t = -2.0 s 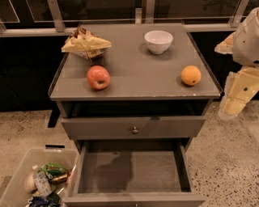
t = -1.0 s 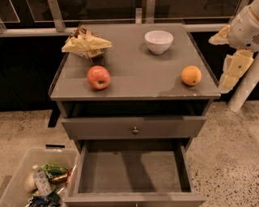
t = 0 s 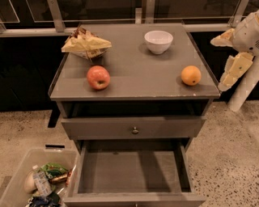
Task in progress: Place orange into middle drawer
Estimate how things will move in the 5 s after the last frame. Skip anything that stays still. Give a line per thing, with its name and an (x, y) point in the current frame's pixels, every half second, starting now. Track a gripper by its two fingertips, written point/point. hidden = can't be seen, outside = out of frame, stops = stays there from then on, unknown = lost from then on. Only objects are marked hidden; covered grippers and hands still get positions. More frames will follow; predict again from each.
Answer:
orange: (191, 76) (191, 76) (190, 76) (191, 76) (191, 76) (191, 76) (189, 74) (188, 71) (187, 71) (188, 72) (201, 73)
robot gripper: (211, 42)/(221, 89) (192, 48)/(204, 87) (186, 47)/(196, 84) (184, 48)/(194, 84) (185, 50)/(194, 86) (183, 54)/(192, 89) (182, 60)/(188, 87) (180, 66)/(184, 83) (180, 66)/(184, 82) (181, 67)/(185, 83) (193, 66)/(198, 86)

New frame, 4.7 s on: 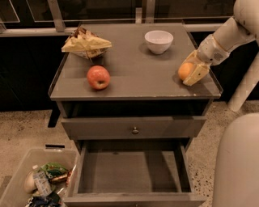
orange: (188, 72) (208, 73) (230, 80) (233, 115) (211, 151) (195, 156) (190, 158) (188, 166) (184, 185) (179, 191) (176, 190)
robot gripper: (181, 67)/(185, 84) (199, 65)/(205, 87) (219, 69)/(224, 97) (224, 102)/(229, 132) (206, 140)/(211, 167) (190, 147)/(194, 169) (184, 150)/(187, 171) (183, 157)/(185, 179) (179, 176)/(182, 199) (175, 182)/(177, 205) (172, 182)/(172, 204)

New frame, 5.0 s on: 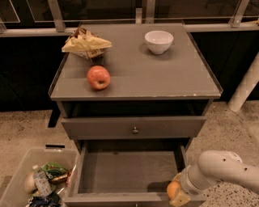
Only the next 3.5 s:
orange: (176, 190) (169, 185) (169, 183) (165, 180) (161, 178) (159, 176) (158, 176) (162, 176)
robot gripper: (172, 182)/(172, 204) (167, 176)/(165, 197) (167, 175)/(164, 195) (163, 173)/(160, 191) (159, 170)/(156, 188) (157, 169)/(153, 186) (157, 169)/(153, 186) (162, 160)/(152, 190)

